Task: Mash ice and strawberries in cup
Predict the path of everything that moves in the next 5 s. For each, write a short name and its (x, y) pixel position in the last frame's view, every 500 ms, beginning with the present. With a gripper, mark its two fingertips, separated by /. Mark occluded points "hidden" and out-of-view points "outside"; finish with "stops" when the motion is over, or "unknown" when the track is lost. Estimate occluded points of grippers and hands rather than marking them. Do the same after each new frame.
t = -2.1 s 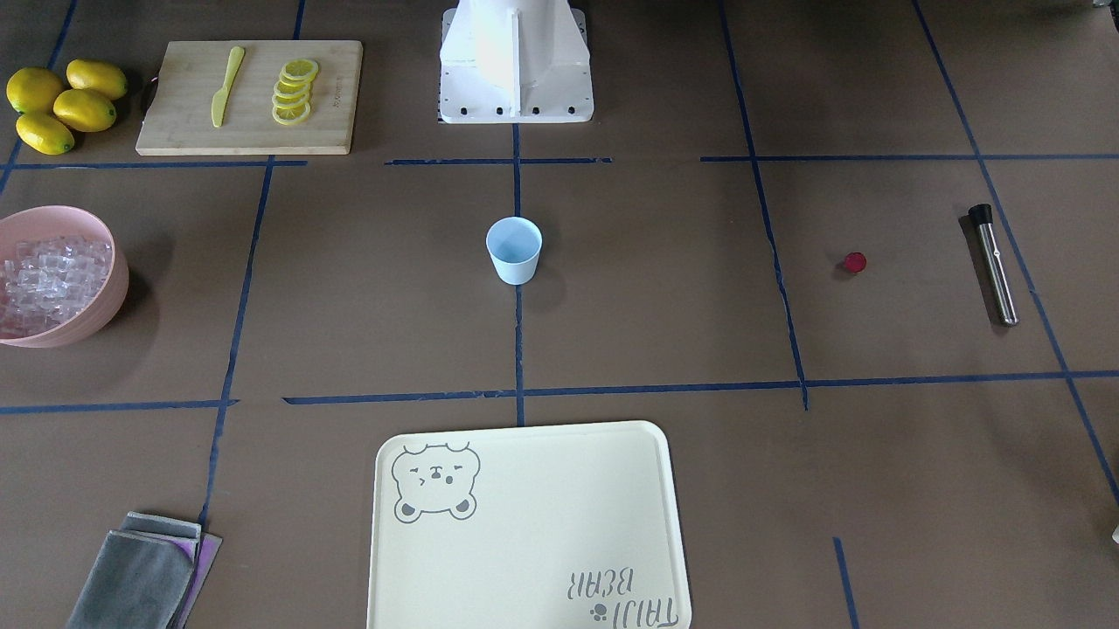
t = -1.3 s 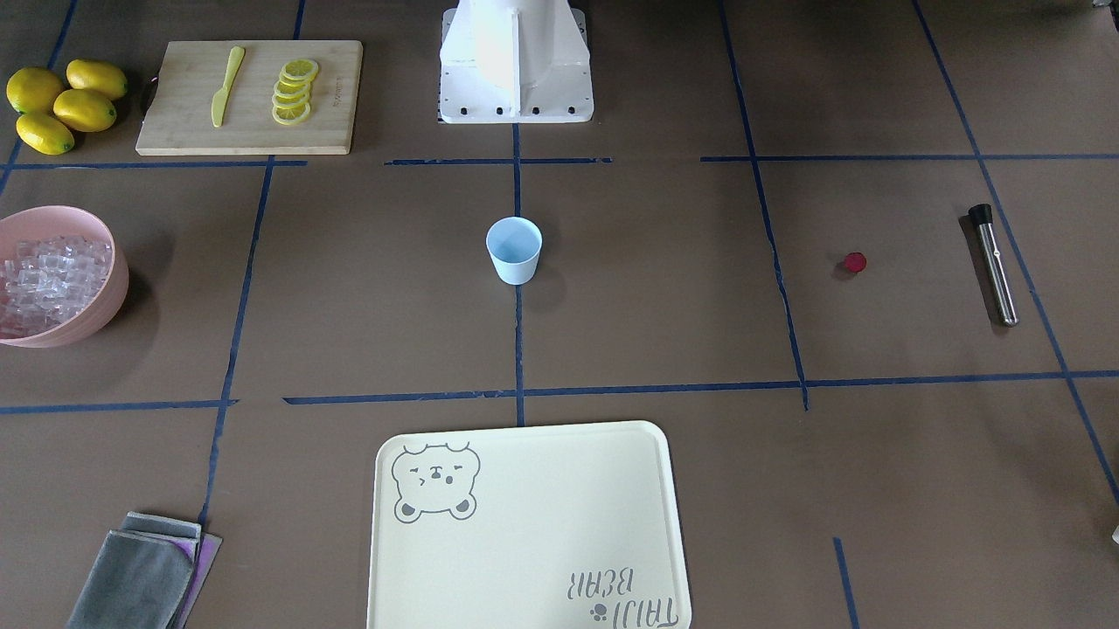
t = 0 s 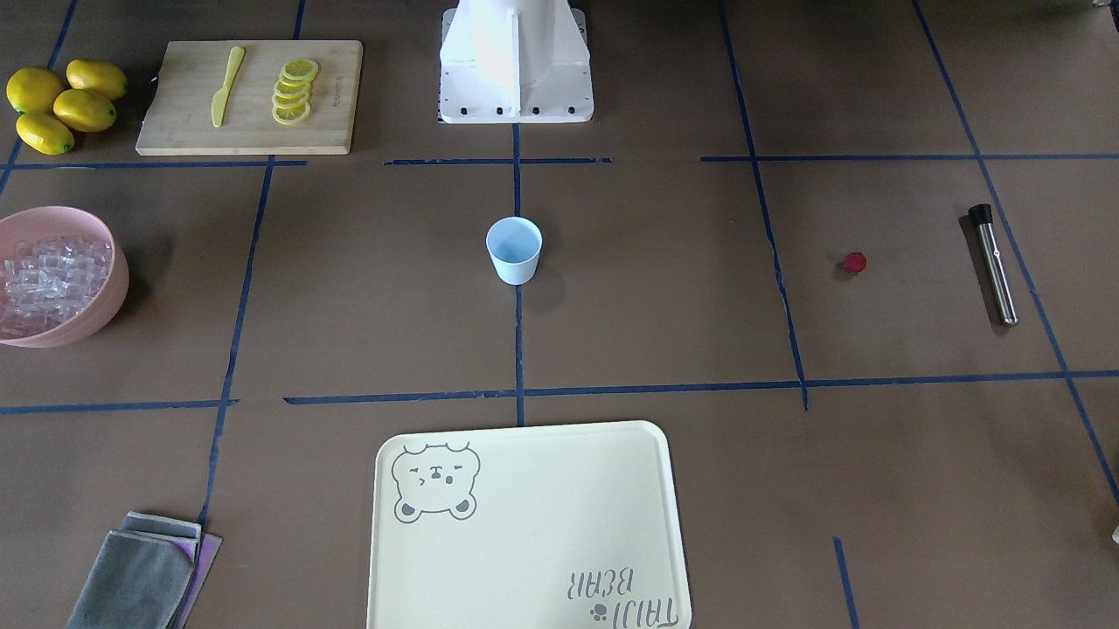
clear ice cube: (51, 260) (51, 260) (51, 260) (51, 260) (51, 260) (51, 260) (56, 258) (68, 254) (79, 249) (156, 242) (360, 227)
robot's right gripper: outside (42, 253)/outside (59, 261)/outside (76, 256)/(18, 268) (83, 254)/(30, 264) (80, 254)/(34, 263) (72, 258)/(47, 263) (69, 257)/(49, 261) (66, 242)/(45, 247) (164, 248)/(142, 253) (377, 226)/(356, 229)

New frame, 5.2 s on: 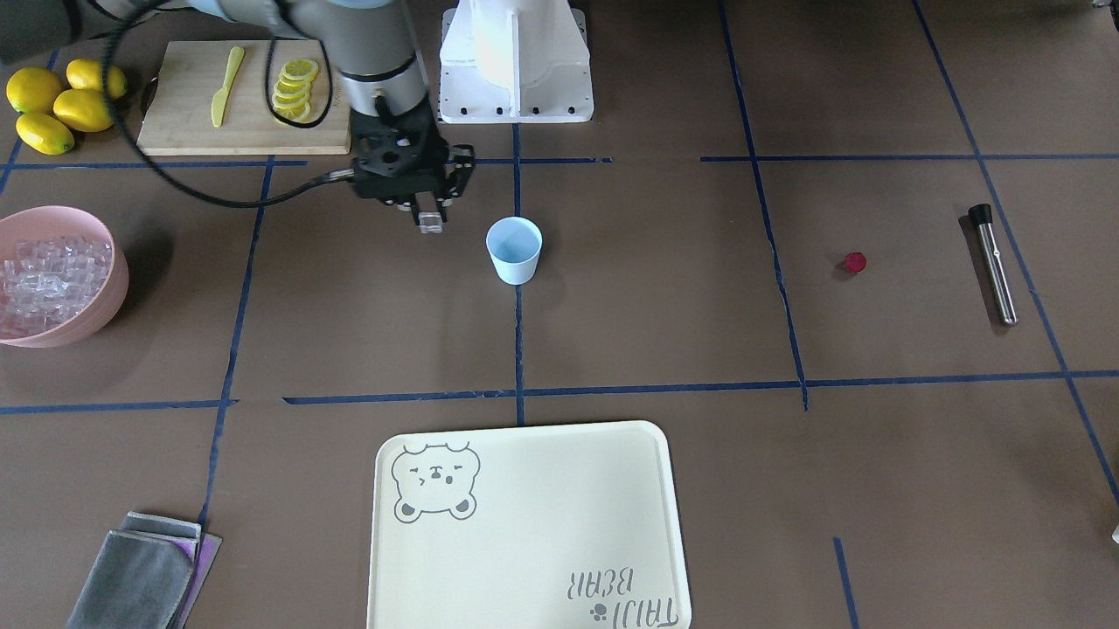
clear ice cube: (430, 222) (484, 223) (521, 224) hidden hidden hidden hidden hidden hidden hidden hidden
robot's right gripper: (445, 219)/(425, 222) (537, 216)/(518, 217) (528, 223)/(509, 224) (541, 220)/(485, 222) (482, 246)/(413, 251) (289, 266)/(210, 280) (128, 256)/(51, 277) (73, 246)/(4, 264) (64, 257)/(4, 271) (68, 279)/(17, 291) (67, 284)/(21, 295)

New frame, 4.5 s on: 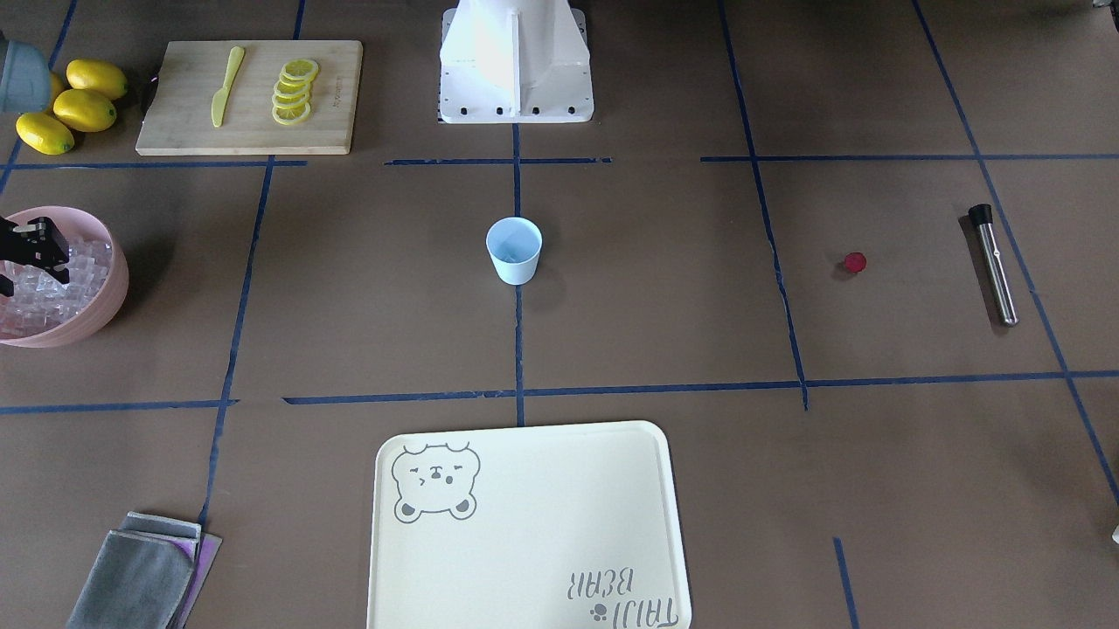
clear ice cube: (52, 287) (52, 287) (52, 287) (52, 287) (54, 287) (58, 284) (93, 276) (296, 265) (455, 233) hidden hidden
robot's right gripper: (68, 279)/(17, 291) (67, 284)/(21, 295) (71, 284)/(27, 295) (77, 282)/(36, 292) (72, 284)/(47, 290) (72, 281)/(53, 286) (100, 277)/(80, 282) (327, 264)/(309, 267) (497, 225)/(480, 226) (531, 225)/(514, 225) (532, 234)/(493, 233)

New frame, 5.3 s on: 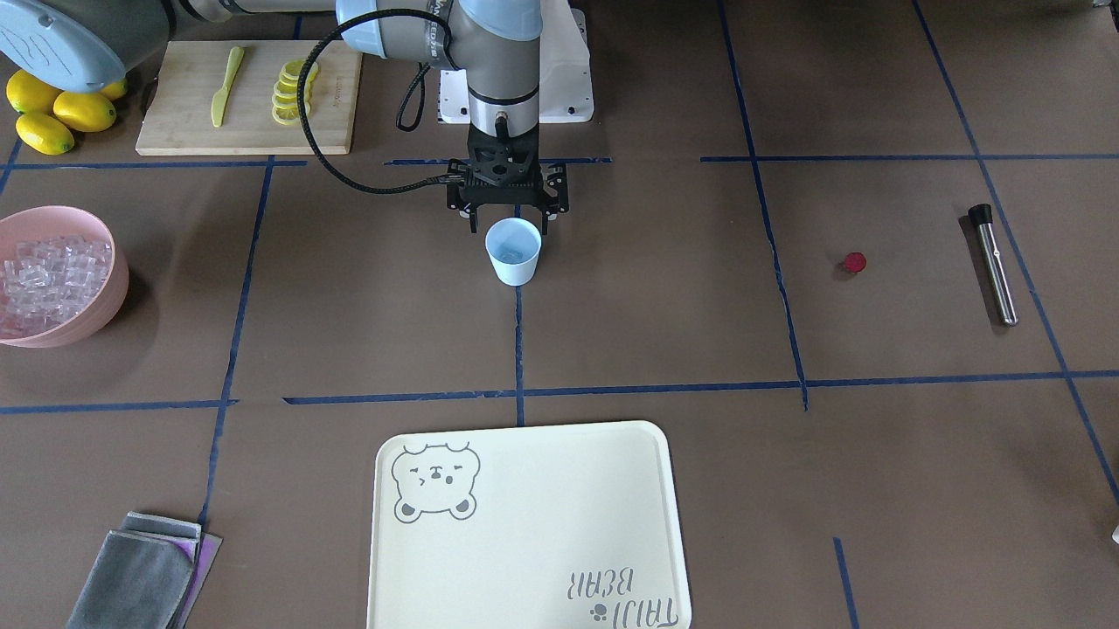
clear ice cube: (35, 278) (35, 278) (35, 278) (35, 278) (35, 278) (35, 278) (35, 278) (35, 278) (35, 278) (47, 281) (60, 284)
robot's right gripper: (541, 232)/(478, 230) (425, 260)/(354, 263) (197, 257)/(114, 269) (65, 230)/outside (47, 240)/outside (46, 255)/outside (67, 258)/outside (64, 263)/(4, 280) (62, 266)/(12, 280) (53, 272)/(32, 278) (28, 272)/(6, 278)

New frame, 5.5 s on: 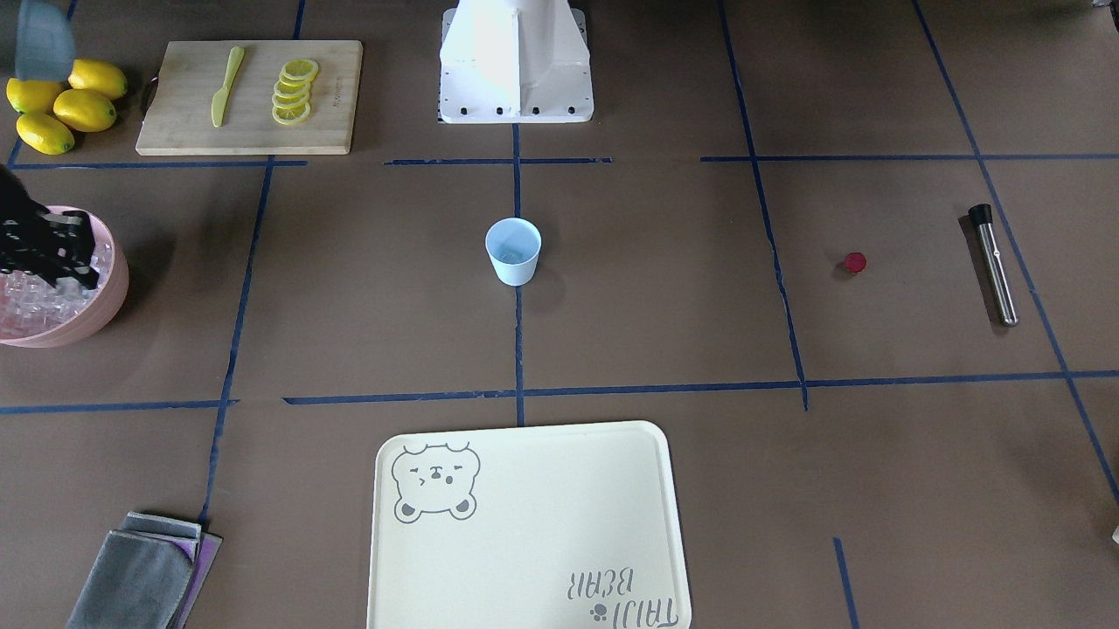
clear ice cube: (72, 287) (250, 265) (428, 243) (519, 232) hidden hidden hidden hidden hidden hidden hidden
robot's left gripper: outside outside outside outside outside outside outside outside outside (1083, 234)/(1013, 222) (948, 234)/(885, 227)
robot's right gripper: (92, 285)/(69, 288) (328, 273)/(307, 273) (504, 244)/(485, 242) (531, 242)/(513, 239) (537, 238)/(498, 232) (524, 256)/(458, 249) (340, 323)/(257, 326) (17, 344)/outside outside outside outside

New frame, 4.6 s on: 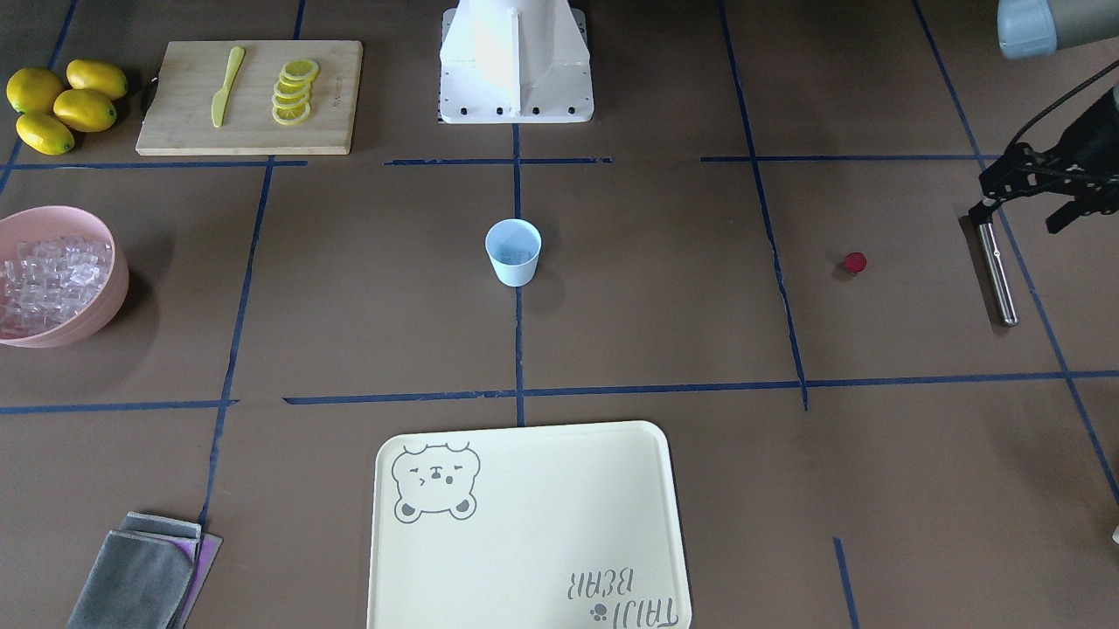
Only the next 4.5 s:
red strawberry: (853, 262) (853, 262) (853, 262) (853, 262) (853, 262) (853, 261) (852, 261) (810, 241) (737, 208) (604, 203)
robot's left gripper: (1049, 229)/(981, 218) (933, 237)/(872, 230) (913, 258)/(856, 253) (895, 265)/(839, 259) (882, 263)/(831, 257) (880, 264)/(834, 259) (865, 265)/(843, 262) (845, 248)/(827, 246) (760, 213)/(739, 211) (613, 202)/(591, 202)

